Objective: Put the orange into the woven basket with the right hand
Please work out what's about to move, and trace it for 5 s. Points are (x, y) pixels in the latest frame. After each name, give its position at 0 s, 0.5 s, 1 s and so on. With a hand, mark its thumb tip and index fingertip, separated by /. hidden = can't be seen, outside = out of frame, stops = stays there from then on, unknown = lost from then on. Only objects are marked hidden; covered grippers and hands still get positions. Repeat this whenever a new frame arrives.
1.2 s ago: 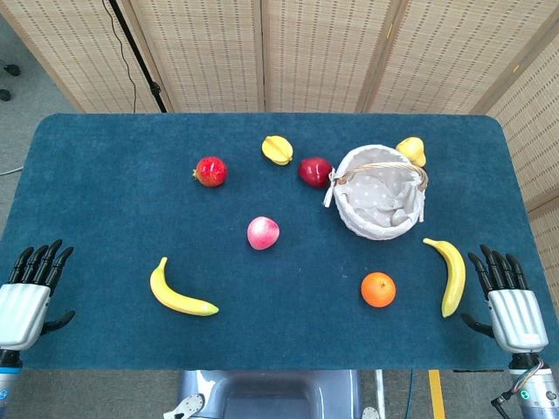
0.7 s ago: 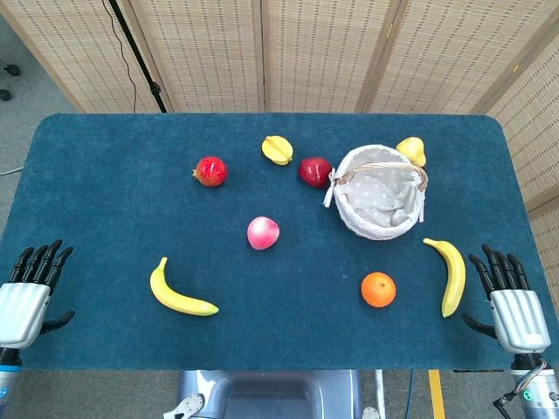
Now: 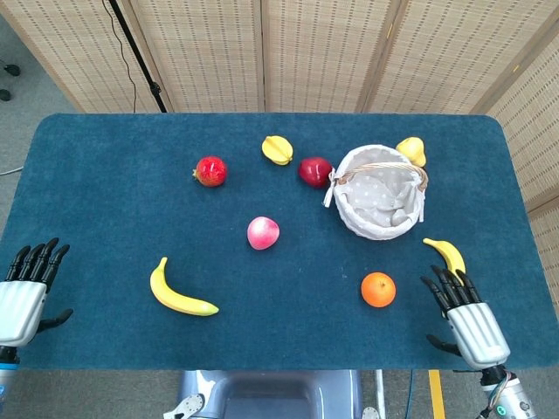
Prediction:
orange: (378, 290) (378, 290) (378, 290) (379, 290) (382, 289) (377, 271) (361, 244) (346, 217) (358, 197) (371, 187) (377, 192)
right robot hand: (427, 335)/(421, 278) (385, 340)/(369, 284) (366, 319)/(350, 268) (368, 311)/(360, 275) (366, 303)/(363, 275) (359, 284)/(358, 256) (345, 258)/(342, 229) (333, 233)/(328, 203) (344, 218)/(339, 182) (358, 234)/(347, 183) (397, 276)/(386, 233)

